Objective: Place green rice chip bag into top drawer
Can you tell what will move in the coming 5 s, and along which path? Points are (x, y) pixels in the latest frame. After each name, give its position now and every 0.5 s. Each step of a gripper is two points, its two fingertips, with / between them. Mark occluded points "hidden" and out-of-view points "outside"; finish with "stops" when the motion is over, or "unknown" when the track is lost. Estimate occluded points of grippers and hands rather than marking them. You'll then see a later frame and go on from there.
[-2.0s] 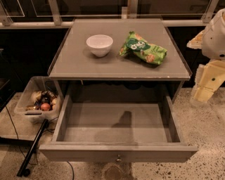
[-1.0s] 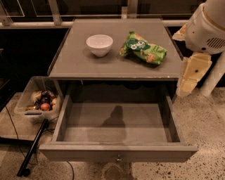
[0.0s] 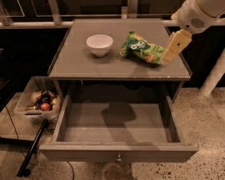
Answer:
robot gripper: (163, 63)/(171, 18) (160, 62)/(169, 21) (157, 62)/(166, 24) (153, 62)/(162, 28) (145, 64)/(153, 33) (145, 67)/(153, 37) (144, 68)/(153, 39) (144, 65)/(150, 43) (144, 62)/(148, 47) (144, 58)/(147, 49) (144, 57)/(147, 50)

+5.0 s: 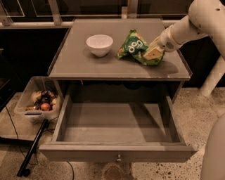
green rice chip bag: (140, 49) (142, 47) (150, 41) (157, 39) (165, 46) (169, 64) (171, 70) (159, 78) (148, 91) (141, 99) (134, 106)
robot gripper: (144, 57)/(147, 50) (148, 54)/(150, 47) (157, 49)/(160, 40) (166, 49)/(169, 39) (175, 58)/(179, 46) (180, 76)/(185, 64) (182, 83)/(187, 70) (171, 89)/(175, 77) (158, 101)/(162, 90) (150, 108)/(153, 98) (141, 114)/(144, 105)

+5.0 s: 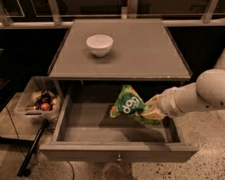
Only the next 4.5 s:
green rice chip bag: (134, 106) (128, 107) (127, 105) (124, 108) (122, 111) (120, 113) (120, 114) (121, 114) (121, 117) (122, 118)
robot gripper: (141, 114)/(144, 105) (135, 115)/(138, 106) (133, 113)/(136, 105) (130, 115)/(133, 107) (128, 119)/(130, 110) (126, 121)/(129, 112) (126, 122)/(129, 113) (126, 124)/(130, 111) (126, 131)/(133, 105) (126, 136)/(135, 101)

